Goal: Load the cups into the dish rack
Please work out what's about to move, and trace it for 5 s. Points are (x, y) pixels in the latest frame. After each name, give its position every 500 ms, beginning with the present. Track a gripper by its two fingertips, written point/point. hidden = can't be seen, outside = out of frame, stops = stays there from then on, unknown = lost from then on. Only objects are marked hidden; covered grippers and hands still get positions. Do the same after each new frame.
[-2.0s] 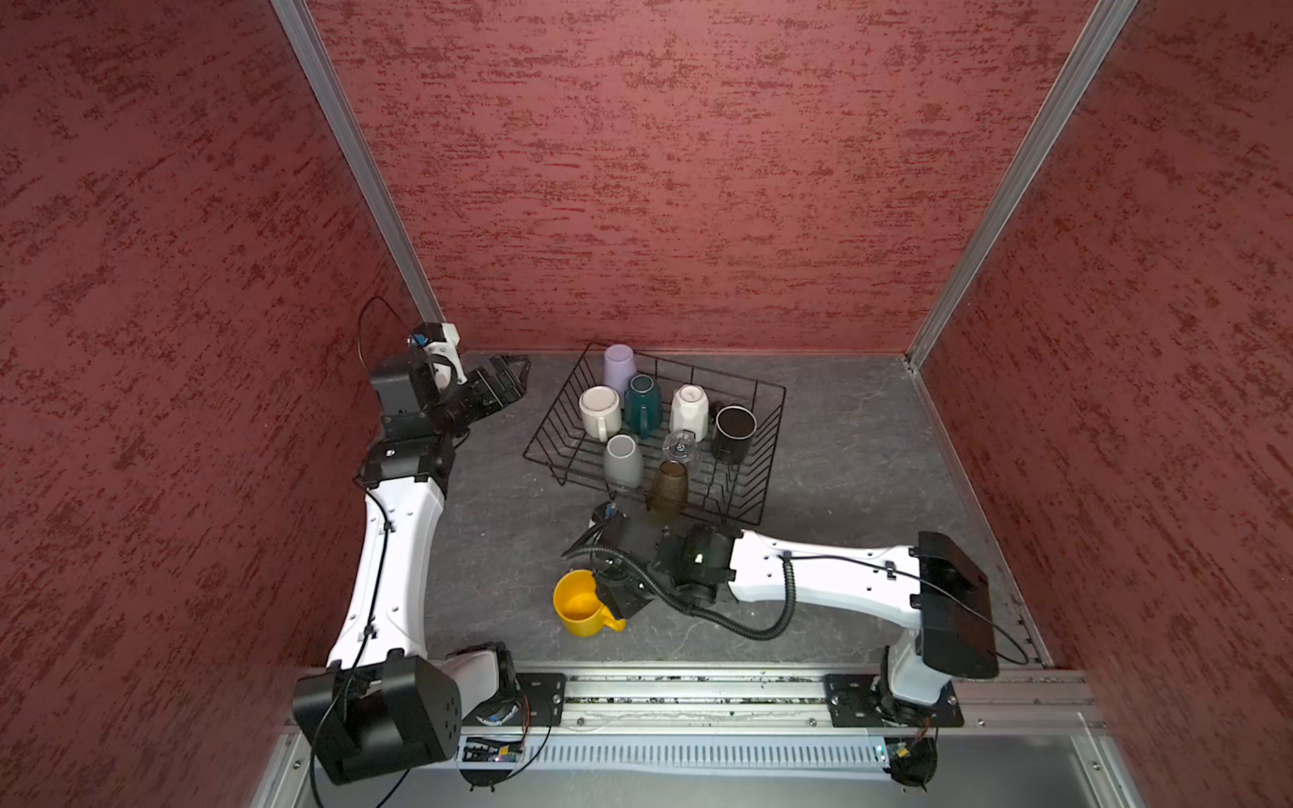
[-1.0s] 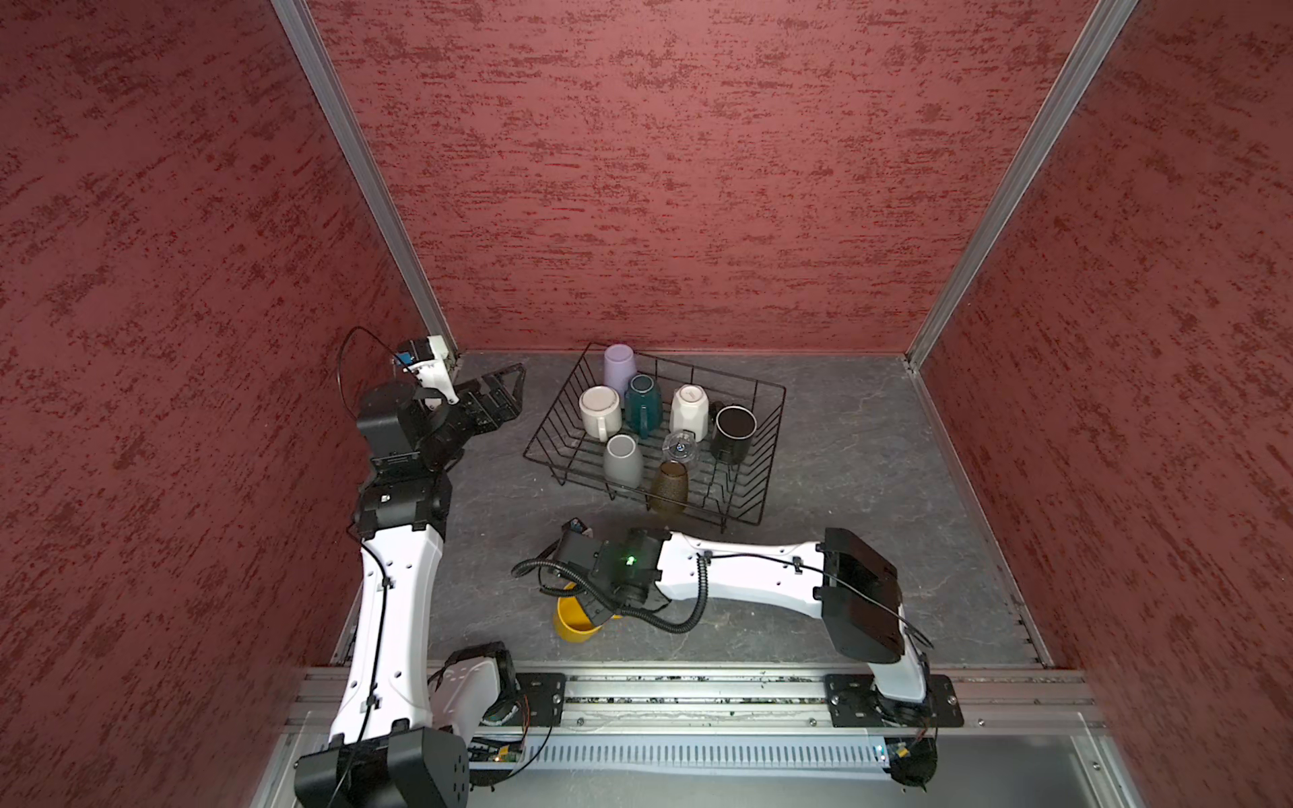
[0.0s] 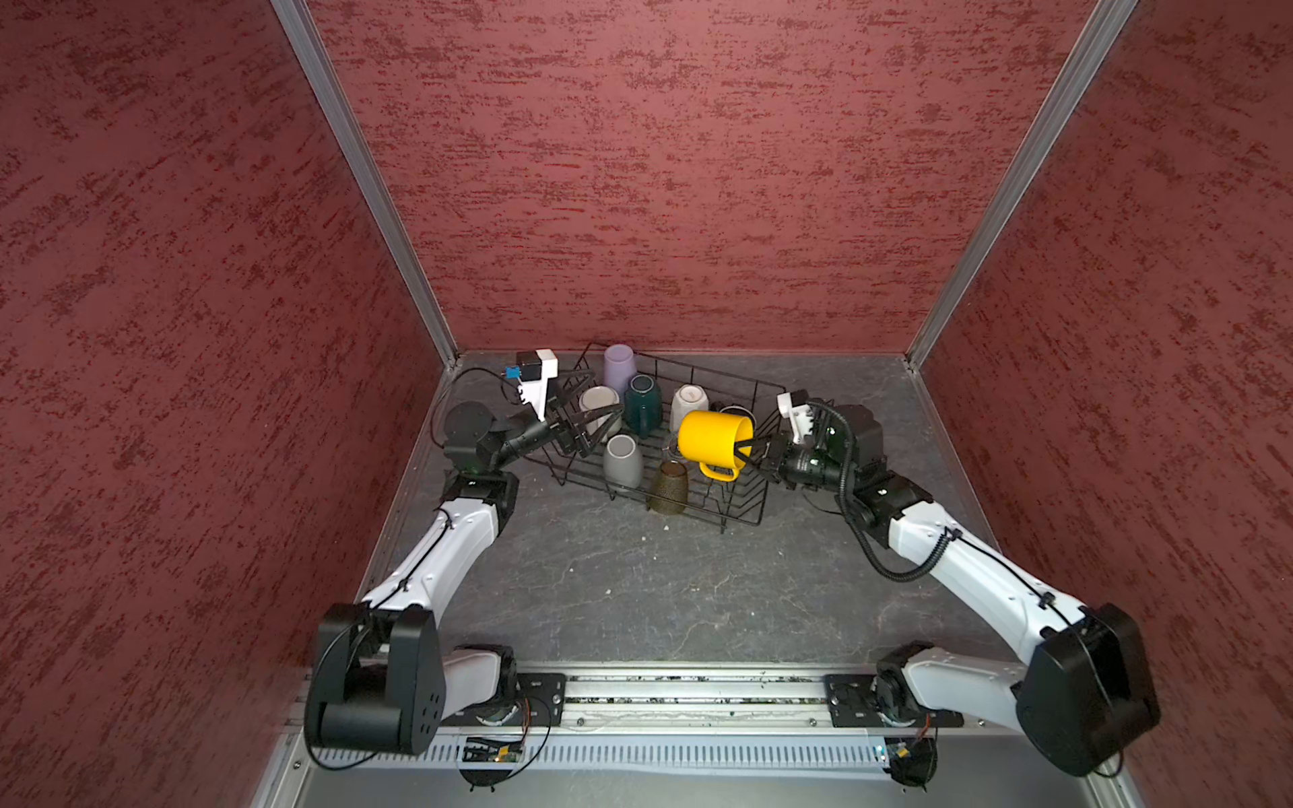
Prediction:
yellow mug: (715, 442) (705, 424) (695, 434) (693, 431) (691, 427) (693, 423) (694, 418) (696, 411) (699, 404) (701, 396) (689, 382)
robot's left gripper: (597, 373)/(621, 407) (651, 386)/(658, 437) (685, 396)/(681, 447) (705, 409)/(694, 460) (706, 408)/(697, 450) (705, 408)/(697, 450) (702, 423)/(691, 469) (703, 429)/(697, 452) (701, 425)/(700, 432) (698, 421)/(697, 427) (682, 410)/(683, 415)
robot's right gripper: (728, 448)/(729, 449) (721, 427)/(722, 427) (711, 435)/(711, 436) (707, 434)/(708, 434) (705, 429)/(706, 430) (705, 427)/(705, 428) (706, 418)/(706, 418) (706, 415)/(706, 416) (710, 407)/(710, 408) (710, 407)/(710, 408) (727, 412)/(731, 417)

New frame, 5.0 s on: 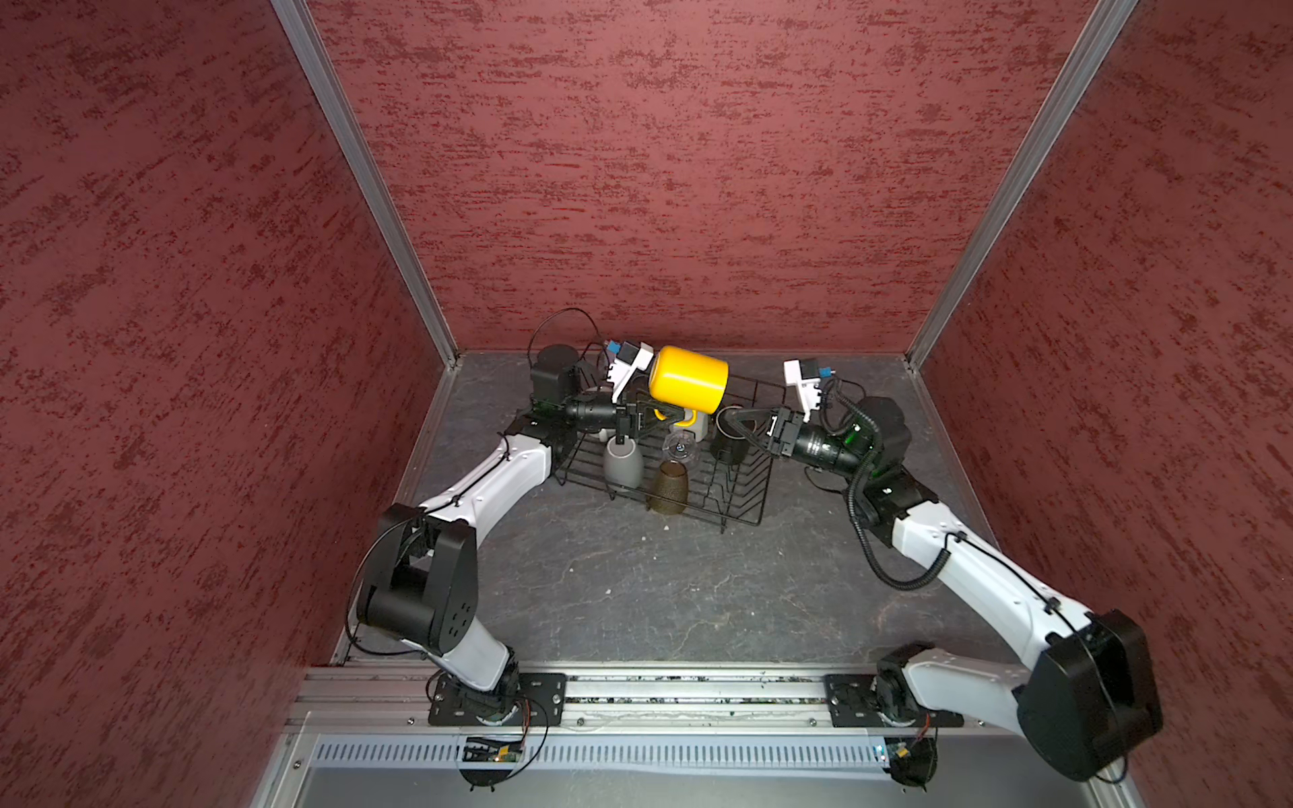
yellow mug: (689, 382) (703, 392) (717, 432) (723, 454) (727, 465) (725, 467) (722, 471) stops
robot's left gripper: (682, 410)/(683, 415) (683, 414)/(685, 419) (695, 450)/(698, 455) (697, 466)/(700, 471) (699, 472)/(702, 478) (697, 471)/(700, 477) (692, 475)/(695, 481) (687, 471)/(696, 488) (694, 460)/(711, 490) (637, 381)/(678, 406) (524, 369)/(571, 361)
robot's right gripper: (727, 412)/(731, 417) (793, 412)/(817, 429) (798, 417)/(828, 436) (800, 417)/(830, 435) (800, 416)/(830, 435) (800, 417)/(830, 435) (800, 417)/(830, 435) (800, 417)/(830, 436) (799, 417)/(829, 436) (762, 417)/(797, 426) (668, 448)/(710, 439)

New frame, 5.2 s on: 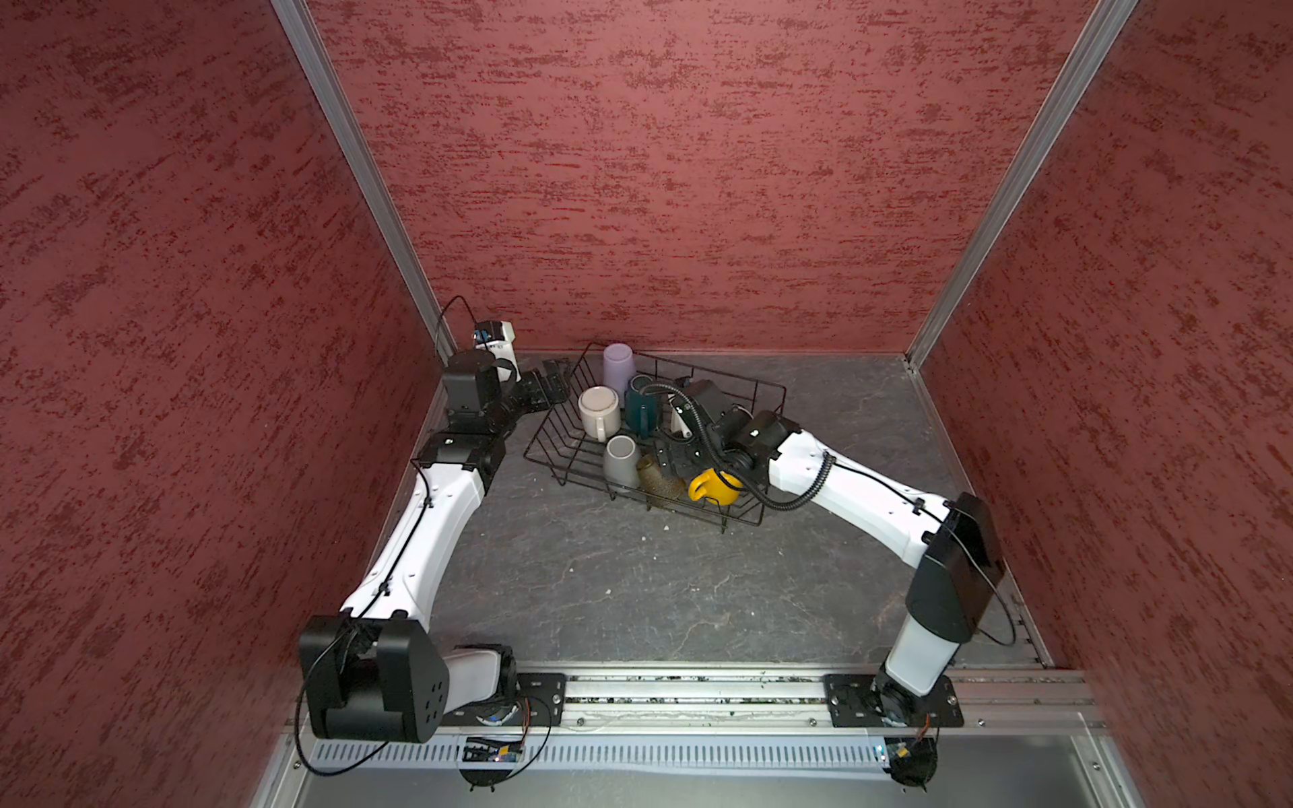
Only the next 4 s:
robot's left gripper: (521, 372)/(567, 362) (513, 376)/(556, 363) (514, 377)/(557, 364) (510, 377)/(553, 363) (508, 378)/(550, 364) (501, 405)/(545, 394) (493, 469)/(540, 461) (493, 453)/(540, 449) (498, 445)/(545, 441)
robot's right gripper: (659, 454)/(702, 442) (658, 464)/(698, 450) (667, 469)/(707, 456) (651, 457)/(690, 444) (666, 465)/(706, 452) (711, 433)/(761, 429) (838, 455)/(886, 469) (850, 454)/(898, 465) (851, 451)/(900, 463)

